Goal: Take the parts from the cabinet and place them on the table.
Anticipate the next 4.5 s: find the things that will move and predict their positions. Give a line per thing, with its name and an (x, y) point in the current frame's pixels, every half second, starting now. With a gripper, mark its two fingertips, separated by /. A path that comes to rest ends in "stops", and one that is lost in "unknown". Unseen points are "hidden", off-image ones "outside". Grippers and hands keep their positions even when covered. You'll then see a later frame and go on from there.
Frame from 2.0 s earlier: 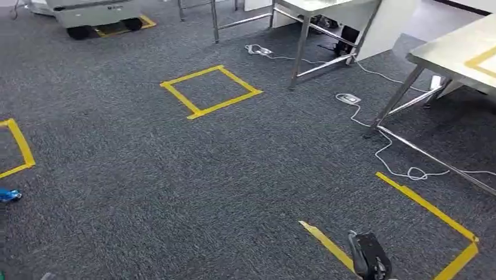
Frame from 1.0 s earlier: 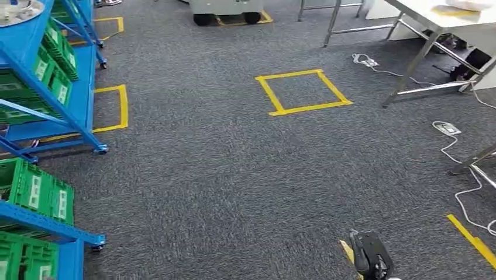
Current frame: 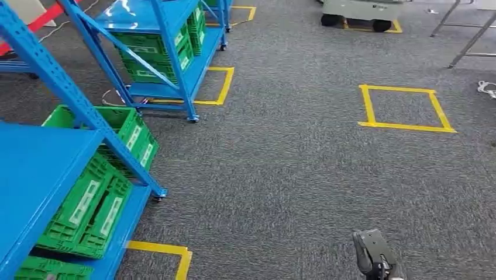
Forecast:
right gripper: (353, 231)/(359, 232) (356, 236)/(361, 236) (353, 235)/(359, 235) (355, 237)/(361, 237) (356, 236)/(361, 237) (351, 231)/(356, 232) (344, 227)/(349, 228) (343, 227)/(348, 228) (345, 233)/(350, 234) (345, 246)/(350, 246)

